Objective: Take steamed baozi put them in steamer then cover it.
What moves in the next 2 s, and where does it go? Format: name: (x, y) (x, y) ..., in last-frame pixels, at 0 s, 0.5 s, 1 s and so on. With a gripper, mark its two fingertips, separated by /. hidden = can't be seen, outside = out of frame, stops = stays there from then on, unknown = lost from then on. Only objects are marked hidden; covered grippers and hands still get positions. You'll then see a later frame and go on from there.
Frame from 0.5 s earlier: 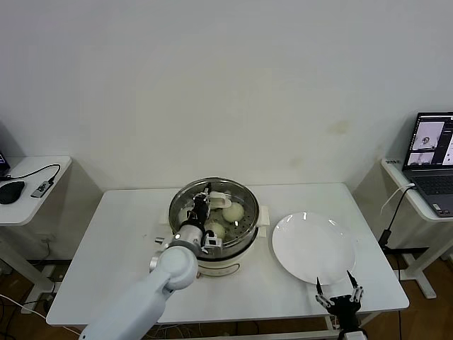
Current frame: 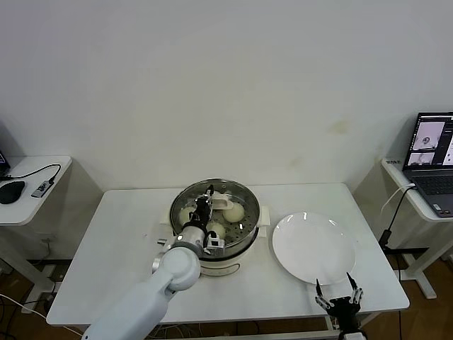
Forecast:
robot's left gripper: (213, 184)/(213, 186) (212, 179)/(214, 188) (200, 182)/(209, 203) (169, 211)/(194, 229) (124, 263)/(156, 266)
robot's right gripper: (344, 272)/(315, 278) (342, 272)/(314, 278) (339, 273)/(311, 280) (338, 273)/(309, 280) (330, 274)/(301, 282)

